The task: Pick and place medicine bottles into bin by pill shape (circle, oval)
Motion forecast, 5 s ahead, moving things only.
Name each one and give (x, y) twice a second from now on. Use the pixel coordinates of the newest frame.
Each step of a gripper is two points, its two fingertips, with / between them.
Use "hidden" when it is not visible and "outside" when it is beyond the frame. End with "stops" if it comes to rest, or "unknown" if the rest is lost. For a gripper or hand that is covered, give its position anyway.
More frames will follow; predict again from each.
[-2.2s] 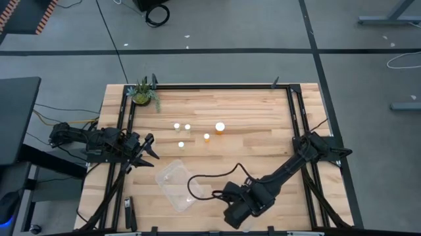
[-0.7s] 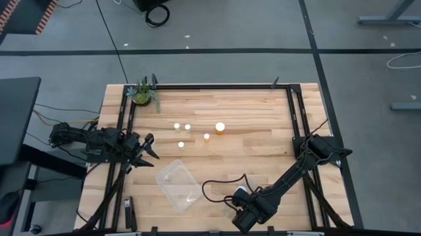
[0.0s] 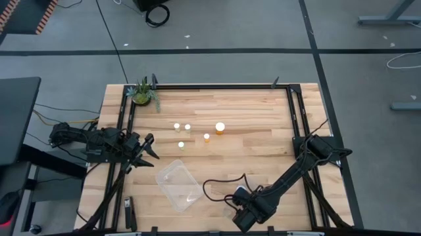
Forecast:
robot's right gripper: (243, 214)/(251, 203) (240, 210)/(248, 199) (233, 196)/(239, 184) (225, 178)/(230, 166) (220, 156)/(225, 145) (218, 138)/(224, 127) (217, 130)/(224, 120) (216, 132)/(224, 120) (215, 132)/(223, 122) stops

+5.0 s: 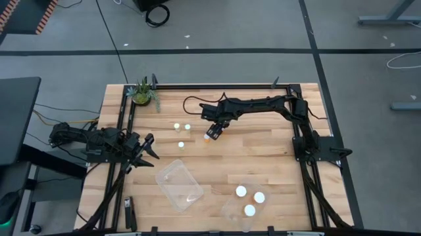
robot's right gripper: (217, 130)/(222, 124) (219, 133)/(223, 126) (219, 141)/(224, 133) (220, 151)/(224, 143) (218, 158)/(223, 150) (214, 172)/(218, 163) (220, 188)/(223, 179) (224, 199)/(228, 189) (227, 207)/(232, 197) (232, 209)/(237, 200) (232, 210)/(238, 202)

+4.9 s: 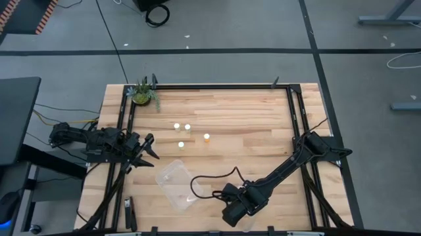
robot's right gripper: (232, 210)/(238, 202) (231, 209)/(236, 201) (230, 210)/(236, 202) (231, 210)/(236, 201) (234, 209)/(239, 200) (233, 208)/(238, 199) (233, 209)/(239, 199) (232, 208)/(238, 198) (232, 206)/(238, 195) (227, 189)/(232, 177) (226, 166)/(230, 157)

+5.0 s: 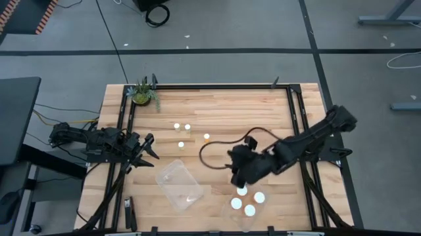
robot's right gripper: (226, 166)/(230, 157) (236, 153)/(237, 146) (249, 145)/(250, 140) (257, 140)/(257, 139) (255, 138)/(255, 138) (255, 138)/(255, 138) (254, 139)/(254, 139) (255, 139)/(255, 139) (255, 138)/(255, 138) (258, 131)/(258, 131) (265, 130)/(265, 130)

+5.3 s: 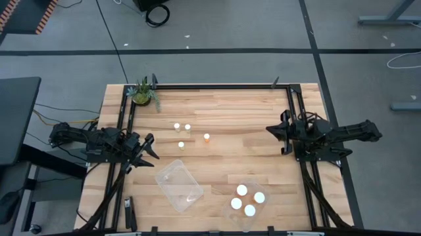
robot's left gripper: (159, 159)/(154, 166) (159, 159)/(154, 166) (159, 159)/(154, 166) (160, 151)/(155, 159) (160, 144)/(157, 152) (161, 138)/(159, 146) (162, 132)/(161, 139) (167, 129)/(168, 135) (166, 126)/(169, 131) (167, 125)/(172, 128) (168, 126)/(174, 129)

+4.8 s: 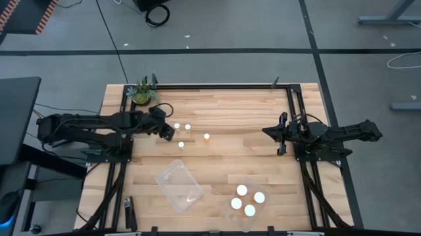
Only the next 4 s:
robot's left gripper: (167, 125)/(173, 128) (168, 126)/(174, 130) (173, 123)/(179, 131) (174, 125)/(180, 133) (176, 124)/(181, 131) (177, 126)/(180, 130) (180, 119)/(184, 123) (190, 116)/(193, 121) (195, 130)/(198, 134)

